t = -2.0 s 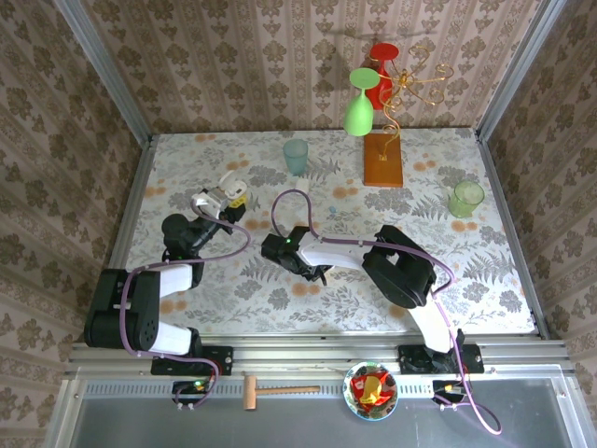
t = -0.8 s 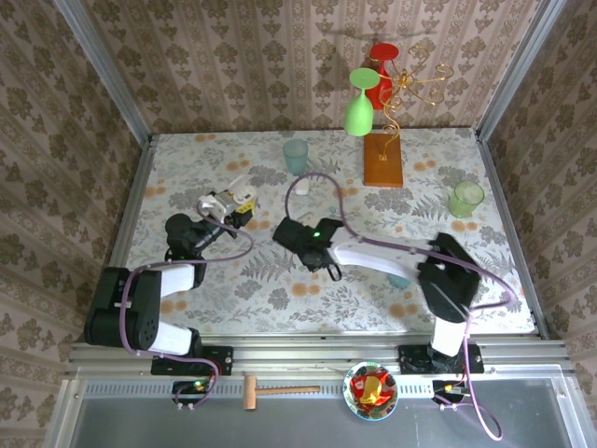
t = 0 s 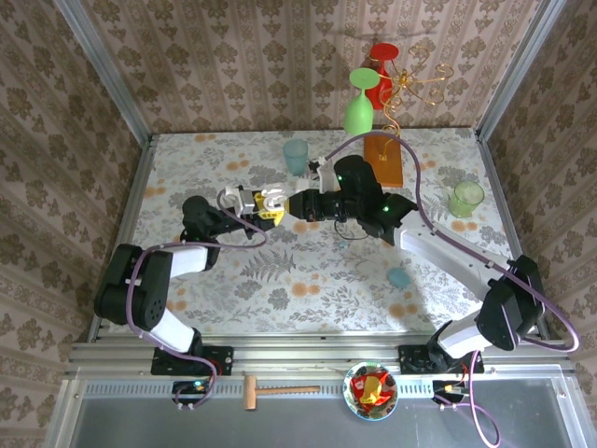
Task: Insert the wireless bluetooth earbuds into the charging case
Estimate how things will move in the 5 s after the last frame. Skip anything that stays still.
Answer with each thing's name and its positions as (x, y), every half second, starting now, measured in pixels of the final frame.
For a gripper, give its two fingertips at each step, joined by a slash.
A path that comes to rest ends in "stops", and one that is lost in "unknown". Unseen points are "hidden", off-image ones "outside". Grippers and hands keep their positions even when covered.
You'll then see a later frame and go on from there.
white charging case: (273, 199) (275, 202) (277, 203) (277, 202) (277, 203) (278, 203) (279, 205) (278, 203) (289, 201) (301, 198) (323, 195)
robot's left gripper: (280, 200)/(283, 211) (282, 205)/(284, 216) (283, 206)/(285, 217) (283, 205)/(285, 216) (283, 206)/(286, 217) (281, 204)/(284, 215) (284, 206)/(287, 218) (283, 201)/(286, 212) (283, 191)/(288, 202) (283, 187)/(291, 205) (278, 188)/(292, 218)
robot's right gripper: (287, 205)/(290, 205) (285, 202)/(288, 202) (287, 200)/(290, 200) (287, 204)/(291, 204) (286, 204)/(292, 205) (292, 209)/(303, 208) (283, 187)/(302, 187) (284, 193)/(303, 194) (286, 186)/(293, 197) (285, 191)/(286, 196) (339, 189)/(343, 193)

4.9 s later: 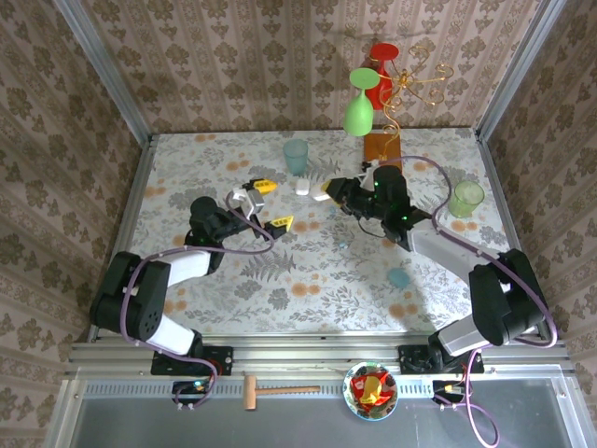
white charging case: (323, 195) hidden (372, 214) (372, 214) (372, 214) (372, 214) (372, 214) (372, 214) hidden hidden hidden
blue charging case: (398, 277) (398, 277) (398, 277) (398, 277) (398, 277) hidden hidden hidden (339, 255) (313, 248) (309, 247)
robot's left gripper: (278, 187)/(292, 215) (294, 209)/(305, 241) (299, 214)/(309, 245) (297, 214)/(308, 245) (296, 216)/(307, 247) (296, 217)/(307, 247) (296, 217)/(307, 247) (294, 216)/(307, 245) (307, 231)/(306, 261) (311, 241)/(308, 263) (311, 247)/(309, 259)
robot's right gripper: (325, 187)/(328, 191) (370, 207)/(375, 212) (375, 208)/(392, 221) (387, 240)/(412, 252) (380, 266)/(408, 275) (379, 276)/(405, 282) (386, 279)/(406, 282) (374, 269)/(385, 268) (339, 266)/(344, 256) (317, 259)/(318, 247) (312, 259)/(313, 247)

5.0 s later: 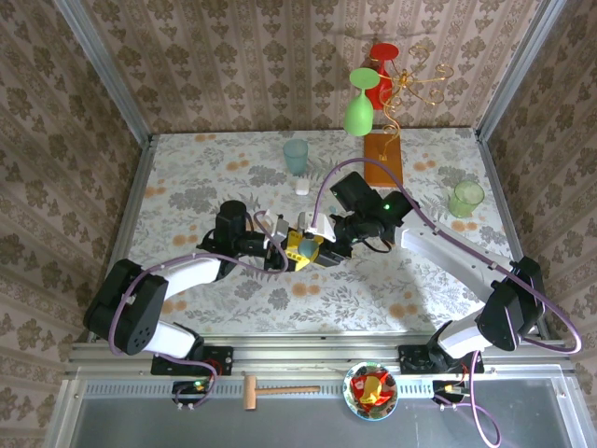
blue charging case: (309, 247) (309, 246) (310, 245) (311, 244) (312, 245) (309, 232) (300, 217) (291, 208) stops
robot's left gripper: (311, 247)/(309, 260) (312, 246)/(310, 258) (313, 246)/(311, 256) (312, 244)/(311, 254) (312, 248)/(310, 257) (309, 238)/(309, 248) (298, 218)/(299, 228) (291, 211)/(293, 221) stops
robot's right gripper: (312, 259)/(313, 247) (314, 257)/(314, 245) (314, 259)/(315, 241) (317, 253)/(320, 236) (321, 239)/(326, 222) (321, 241)/(330, 216) (351, 204)/(371, 200) (335, 221)/(353, 218) (329, 235)/(343, 231) (330, 243)/(342, 240) (334, 247)/(341, 246)

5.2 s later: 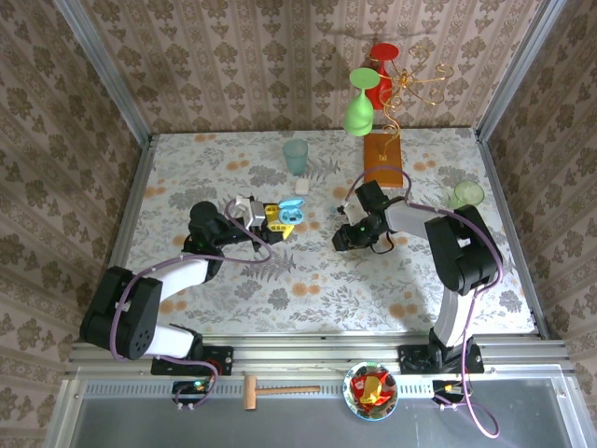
robot's right gripper: (335, 248)/(342, 246) (338, 253)/(345, 252) (341, 255)/(346, 254) (349, 251)/(352, 251) (349, 242)/(353, 241) (348, 220)/(352, 220) (349, 237)/(352, 238) (342, 250)/(348, 254) (347, 244)/(360, 250) (344, 250)/(352, 254) (345, 252)/(349, 255)

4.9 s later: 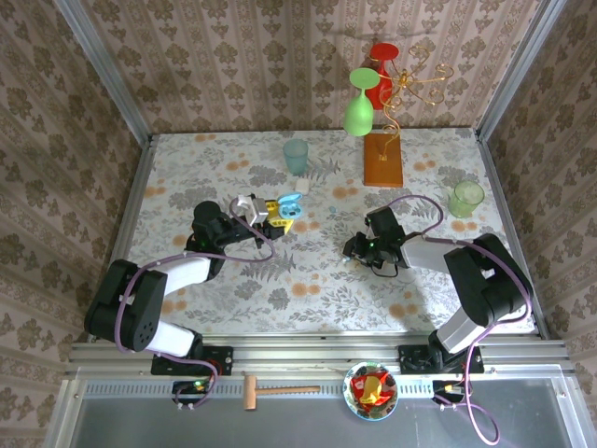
blue earbud: (346, 259) (343, 259) (340, 260) (337, 261) (335, 260) (335, 260) (335, 260) (334, 261) (332, 263) (330, 265) (329, 267)
robot's right gripper: (345, 252)/(350, 255) (343, 251)/(347, 253) (338, 254)/(344, 256) (335, 255)/(342, 258) (333, 252)/(338, 255) (333, 254)/(339, 256) (330, 250)/(338, 252) (328, 253)/(336, 255) (327, 253)/(333, 256) (326, 257)/(332, 259) (324, 260)/(329, 262)

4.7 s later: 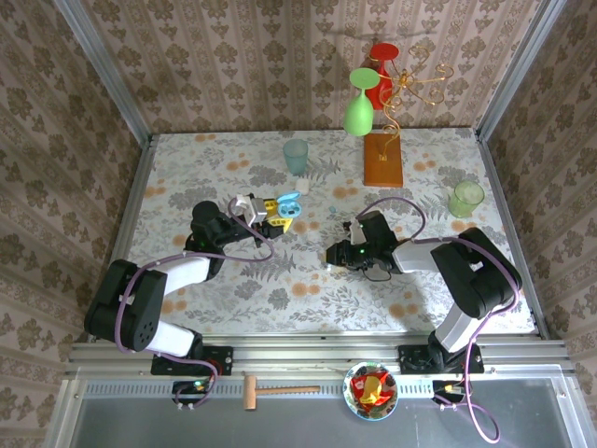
blue earbud: (329, 267) (328, 268) (327, 269) hidden hidden (301, 206) (300, 207) (298, 207) (297, 207) (296, 205) (291, 202)
robot's right gripper: (325, 259)/(331, 260) (323, 262)/(329, 264) (324, 263)/(327, 264) (341, 246)/(344, 246) (353, 230)/(357, 230) (316, 208)/(318, 207) (300, 204)/(302, 203) (304, 201)/(306, 200) (302, 204)/(303, 202) (299, 208)/(309, 200) (331, 189)/(345, 185)

